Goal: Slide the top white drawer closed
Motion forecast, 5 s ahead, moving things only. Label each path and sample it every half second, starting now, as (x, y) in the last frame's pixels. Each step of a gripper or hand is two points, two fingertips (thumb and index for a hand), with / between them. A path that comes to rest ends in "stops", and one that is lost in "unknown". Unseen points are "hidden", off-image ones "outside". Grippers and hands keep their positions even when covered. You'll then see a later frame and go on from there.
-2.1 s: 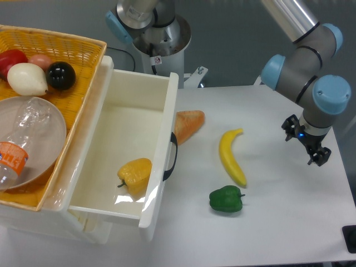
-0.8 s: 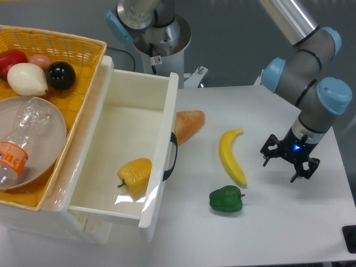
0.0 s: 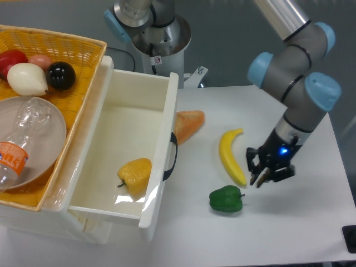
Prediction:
top white drawer: (126, 151) (126, 151) (126, 151) (126, 151) (126, 151) (126, 151) (126, 151) (126, 151) (125, 151) (122, 150) (119, 149)
yellow bell pepper: (135, 175) (135, 175) (135, 175) (135, 175) (135, 175) (135, 175) (135, 175) (135, 175) (135, 175) (132, 174) (128, 173)
gripper: (258, 184)/(252, 182) (235, 184)/(230, 182) (217, 177)/(212, 176) (206, 164)/(202, 163) (202, 166)/(198, 164) (191, 162)/(188, 160) (185, 161)/(181, 160) (183, 159)/(179, 157) (180, 156)/(176, 154) (177, 154)/(173, 152) (174, 153)/(170, 151)

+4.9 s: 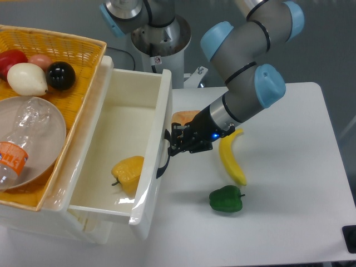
top white drawer: (120, 149) (114, 147) (106, 146) (101, 145) (96, 145) (92, 144) (84, 143) (78, 143) (72, 142) (68, 142) (67, 142)
yellow bell pepper: (129, 173) (123, 171) (116, 170) (110, 169) (106, 169) (101, 168) (94, 167) (91, 167) hidden hidden hidden
gripper: (175, 153)/(171, 151) (168, 149)/(164, 148) (162, 148)/(157, 147) (156, 149)/(151, 147) (152, 148)/(148, 146) (147, 146)/(142, 144) (141, 145)/(136, 143) (135, 145)/(130, 143) (129, 145)/(124, 142) (126, 147)/(121, 144) (125, 147)/(119, 144)

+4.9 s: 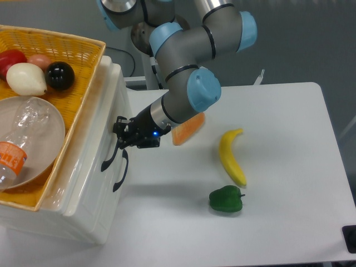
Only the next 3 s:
top white drawer: (67, 142) (67, 142) (67, 142) (67, 142) (67, 142) (78, 144) (112, 150)
human hand: outside outside outside outside outside (124, 154)/(129, 157) (160, 154)/(165, 157)
gripper: (125, 147)/(119, 144) (125, 147)/(120, 145) (126, 147)/(121, 145) (143, 151)/(136, 148) (214, 167)/(203, 165) (280, 153)/(250, 143) (312, 142)/(284, 126)

